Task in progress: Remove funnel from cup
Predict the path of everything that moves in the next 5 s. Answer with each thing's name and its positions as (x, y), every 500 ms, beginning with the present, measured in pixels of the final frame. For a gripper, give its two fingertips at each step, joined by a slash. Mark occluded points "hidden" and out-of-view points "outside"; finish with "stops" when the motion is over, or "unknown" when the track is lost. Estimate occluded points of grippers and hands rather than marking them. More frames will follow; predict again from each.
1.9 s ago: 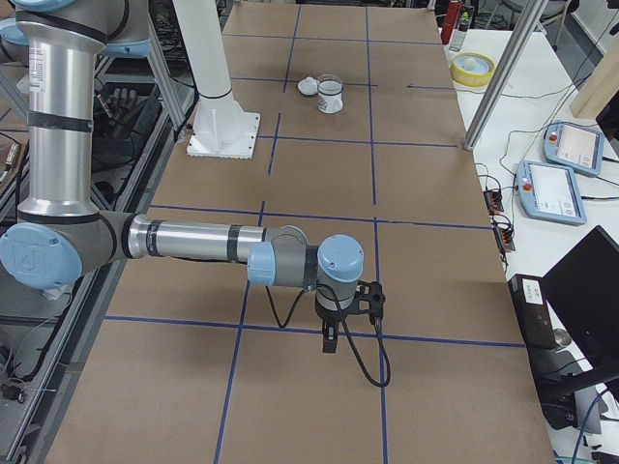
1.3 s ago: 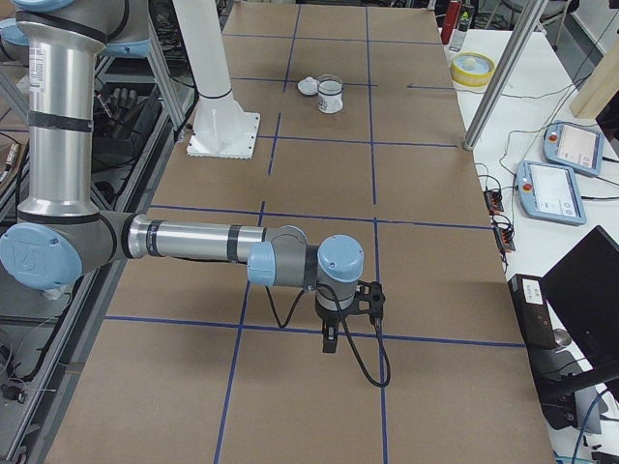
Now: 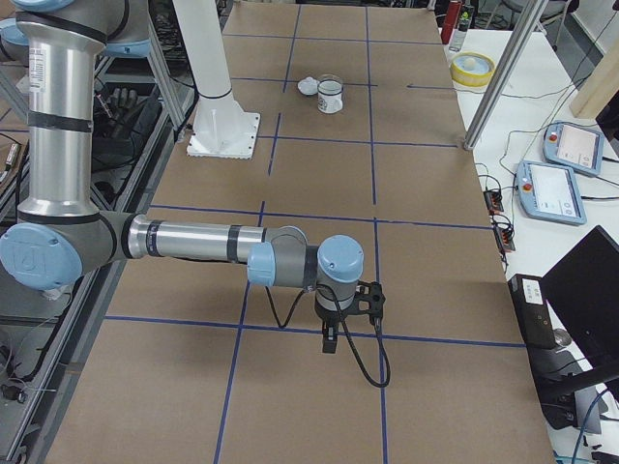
clear funnel: (330, 85) (330, 85) (330, 85) (330, 85) (330, 83) (330, 80) (334, 75) (358, 46) (395, 59) (400, 80) (401, 89)
robot's left gripper: outside (361, 26)/(363, 33) (344, 66)/(347, 75) (334, 85)/(336, 96) (332, 89)/(334, 99) (333, 94)/(333, 96) (334, 79)/(334, 79) (362, 45)/(363, 45) (404, 53)/(404, 53) (409, 78)/(410, 78) (404, 85)/(407, 84)

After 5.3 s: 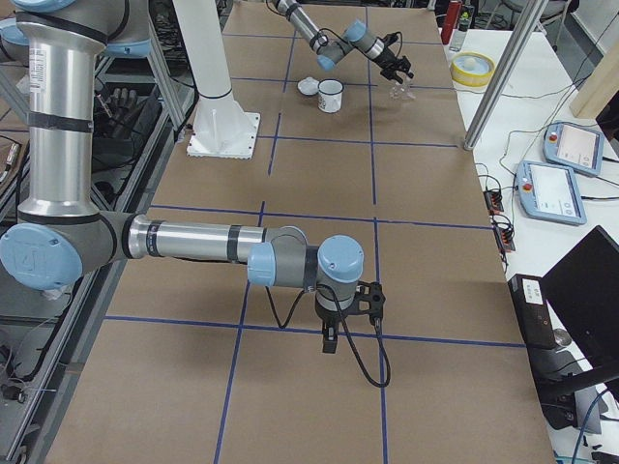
robot's left gripper: (400, 85)/(409, 81) (386, 71)/(398, 69) (352, 41)/(360, 46) (313, 41)/(315, 48) (309, 64)/(311, 74) (311, 76)/(313, 87) (308, 79)/(309, 89) stops

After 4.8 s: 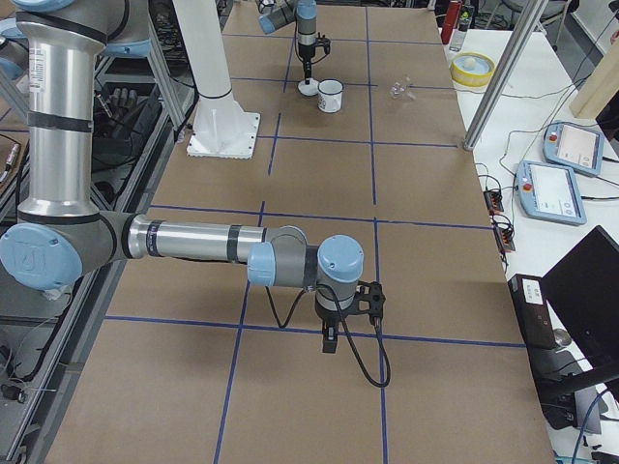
white lid with knob: (309, 86) (309, 86) (309, 86) (310, 86) (314, 80) (318, 75) (323, 69) (330, 59) (337, 69) (338, 76) (335, 80)
robot's left gripper: (305, 83)/(306, 87) (306, 82)/(307, 87) (307, 82)/(308, 87) (307, 82)/(308, 87) (307, 82)/(308, 87) (309, 82)/(310, 85) (320, 64)/(321, 67) (326, 54)/(328, 57) (334, 66)/(337, 69) (335, 74)/(337, 77) (332, 75)/(334, 79)

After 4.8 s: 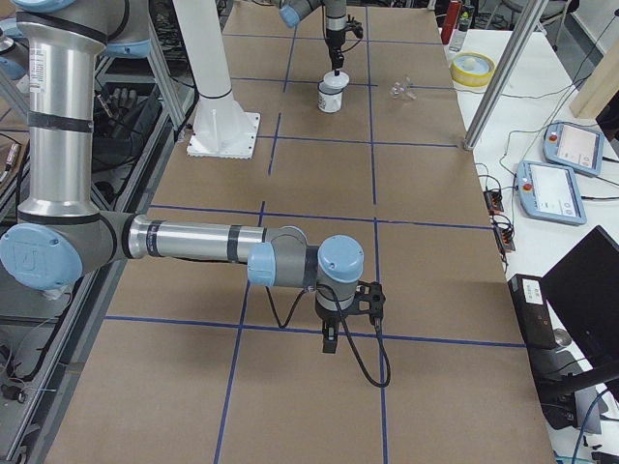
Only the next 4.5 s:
robot's left gripper: (333, 75)/(335, 79) (330, 77)/(332, 81) (328, 80)/(329, 84) (326, 80)/(328, 84) (325, 79)/(328, 85) (330, 66)/(334, 77) (356, 29)/(357, 39) outside/(360, 3) outside outside

